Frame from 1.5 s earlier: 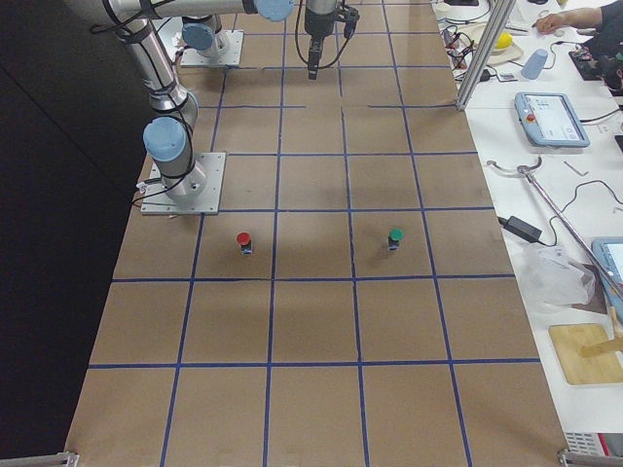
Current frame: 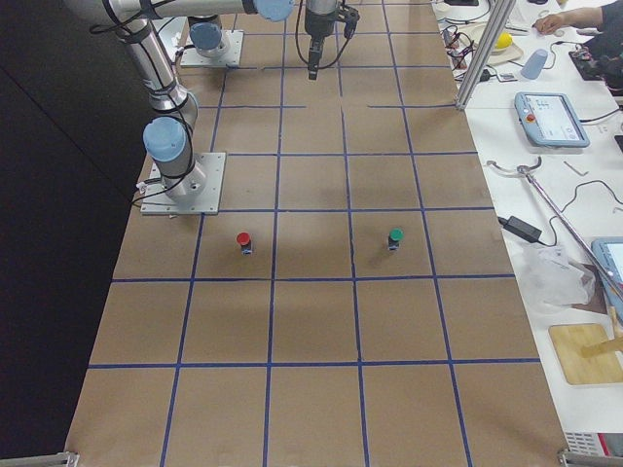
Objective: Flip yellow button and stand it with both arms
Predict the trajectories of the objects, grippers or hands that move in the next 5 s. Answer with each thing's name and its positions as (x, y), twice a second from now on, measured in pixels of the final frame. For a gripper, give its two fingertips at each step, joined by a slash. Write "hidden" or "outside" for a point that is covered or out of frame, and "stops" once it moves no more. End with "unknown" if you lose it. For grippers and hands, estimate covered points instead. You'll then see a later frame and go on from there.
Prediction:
robot's left gripper: outside outside outside outside/(311, 6) (326, 4)/(312, 10) (327, 8)/(312, 13) (323, 11)/(317, 14) (323, 12)/(318, 14) (326, 16)/(321, 18) (323, 20)/(320, 18) (329, 15)/(328, 8)
robot's right gripper: (317, 61)/(313, 80) (317, 61)/(313, 79) (318, 61)/(314, 79) (318, 61)/(314, 79) (319, 60)/(314, 79) (319, 60)/(314, 79) (320, 62)/(314, 80) (322, 70)/(315, 90) (324, 68)/(314, 88) (343, 42)/(325, 63) (352, 32)/(330, 50)

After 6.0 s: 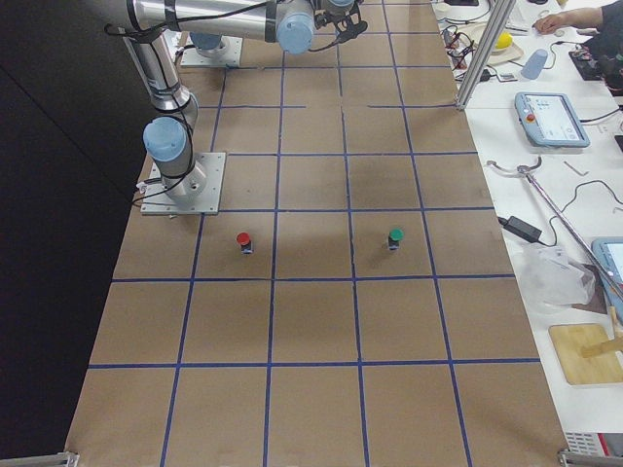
robot's left gripper: outside outside outside outside outside outside outside outside (332, 4)/outside (325, 18)/outside (328, 26)/(327, 21)
robot's right gripper: (350, 12)/(325, 26) outside/(330, 12) outside/(326, 4) outside/(326, 4) outside/(327, 4) outside/(326, 1) outside/(329, 1) outside/(330, 1) outside/(333, 4) (353, 24)/(342, 32) (352, 72)/(344, 81)

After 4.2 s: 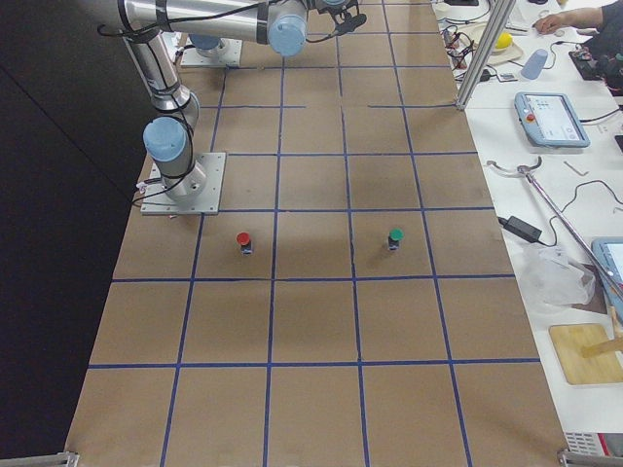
yellow push button: hidden hidden (342, 128) (340, 142) (333, 185) (330, 212) (329, 227) (325, 231) (322, 234) stops
robot's left gripper: (329, 8)/outside (326, 22)/(326, 7) (327, 24)/(326, 23) (333, 0)/(332, 9) outside stops
robot's right gripper: (348, 4)/(337, 10) (353, 36)/(343, 45) (348, 90)/(341, 100) (344, 146)/(342, 156) (333, 186)/(334, 196) (330, 202)/(333, 213) (328, 217)/(332, 227) (324, 221)/(328, 231) (322, 223)/(326, 233) (321, 224)/(325, 234) (318, 217)/(326, 238)

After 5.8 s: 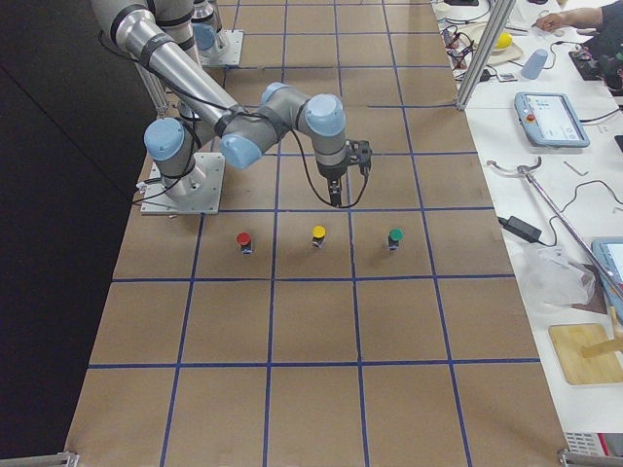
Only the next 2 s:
robot's right gripper: (334, 178)/(336, 204) (331, 111)/(325, 133) (316, 68)/(312, 87) (311, 65)/(306, 84) (308, 62)/(303, 80)

